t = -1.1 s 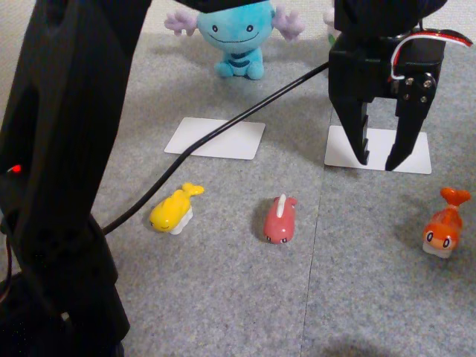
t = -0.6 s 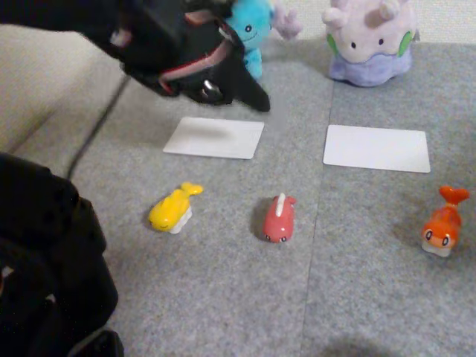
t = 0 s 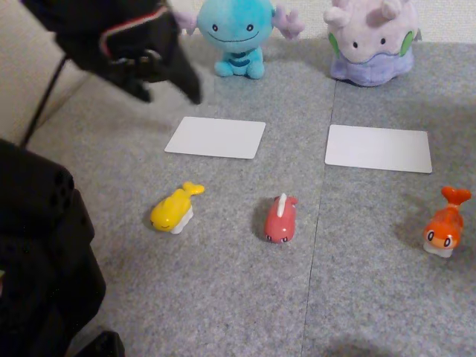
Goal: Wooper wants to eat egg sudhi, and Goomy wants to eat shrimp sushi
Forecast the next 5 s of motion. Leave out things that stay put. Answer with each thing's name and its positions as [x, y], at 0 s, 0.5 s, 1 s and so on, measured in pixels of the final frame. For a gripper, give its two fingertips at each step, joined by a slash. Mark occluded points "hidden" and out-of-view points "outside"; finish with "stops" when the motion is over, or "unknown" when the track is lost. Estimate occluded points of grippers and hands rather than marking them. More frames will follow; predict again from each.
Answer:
yellow fish sushi toy: [175, 209] [175, 209] [175, 209] [172, 208] [164, 205] [157, 202] [196, 108] [220, 133] [222, 135] stops
gripper: [161, 109]/[186, 108] [151, 171]/[181, 167] [170, 191]/[212, 189] [148, 190]/[192, 186] [153, 227]/[184, 223] [153, 226]/[161, 225] [196, 130]/[203, 129] [217, 154]/[223, 154] [220, 153]/[238, 152] [226, 105]/[263, 105] [351, 128]/[403, 131]

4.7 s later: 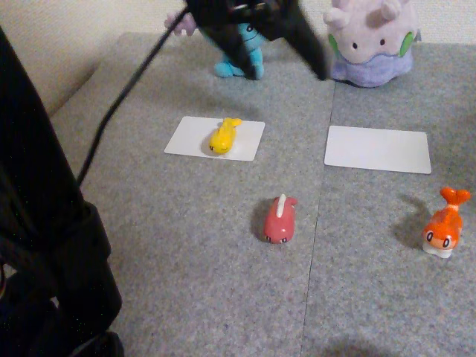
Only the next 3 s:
orange fish sushi toy: [444, 225] [444, 225] [444, 225] [442, 226] [432, 226] [428, 222] [429, 222]
gripper: [264, 86]/[305, 87] [387, 157]/[447, 161] [391, 252]/[445, 265] [402, 246]/[437, 253] [409, 245]/[428, 249] [406, 244]/[434, 249] [404, 240]/[456, 261]

